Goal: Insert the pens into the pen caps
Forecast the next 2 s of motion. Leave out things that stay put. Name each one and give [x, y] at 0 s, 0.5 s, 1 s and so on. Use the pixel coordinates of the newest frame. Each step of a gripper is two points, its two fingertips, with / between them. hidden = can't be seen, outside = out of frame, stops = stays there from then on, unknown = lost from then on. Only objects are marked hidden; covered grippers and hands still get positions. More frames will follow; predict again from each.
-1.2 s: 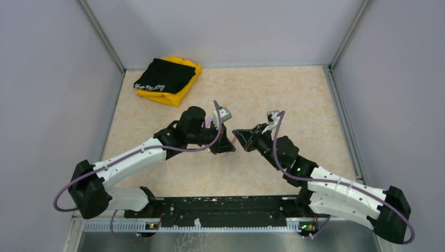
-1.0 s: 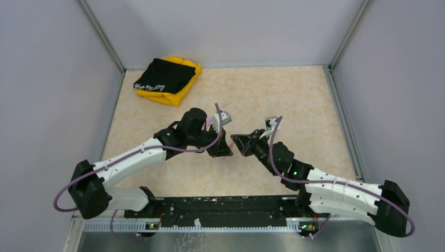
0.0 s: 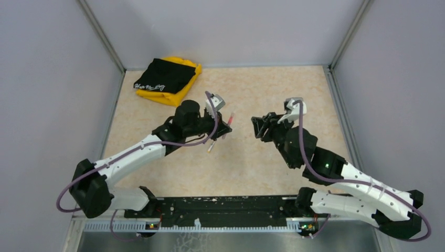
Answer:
pink pen with red cap: [228, 125] [221, 145] stops
robot's left gripper: [231, 129]/[231, 129] [223, 147]/[223, 147] [219, 144]/[224, 148] [210, 124]/[220, 129] [172, 117]/[192, 122]
robot's right gripper: [253, 117]/[262, 116] [256, 143]/[264, 143] [254, 146]/[263, 146] [252, 144]/[267, 140] [261, 139]/[282, 130]

